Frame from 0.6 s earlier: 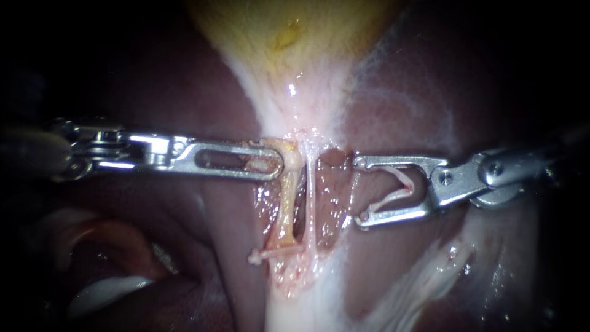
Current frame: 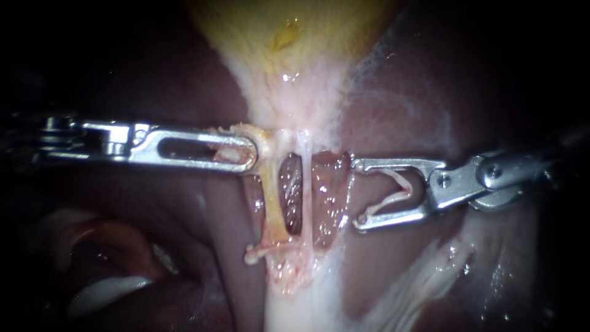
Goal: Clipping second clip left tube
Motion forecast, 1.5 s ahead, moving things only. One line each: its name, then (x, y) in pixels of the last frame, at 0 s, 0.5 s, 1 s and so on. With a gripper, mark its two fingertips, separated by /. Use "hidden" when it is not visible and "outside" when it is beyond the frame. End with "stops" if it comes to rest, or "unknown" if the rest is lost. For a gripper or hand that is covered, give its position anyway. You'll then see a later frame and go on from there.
white surgical clip: (386, 193) (339, 217) (310, 229) (285, 239)
right gripper: (352, 164)/(355, 224) (308, 189)/(309, 246) (279, 207)/(280, 256) (253, 224)/(255, 262)

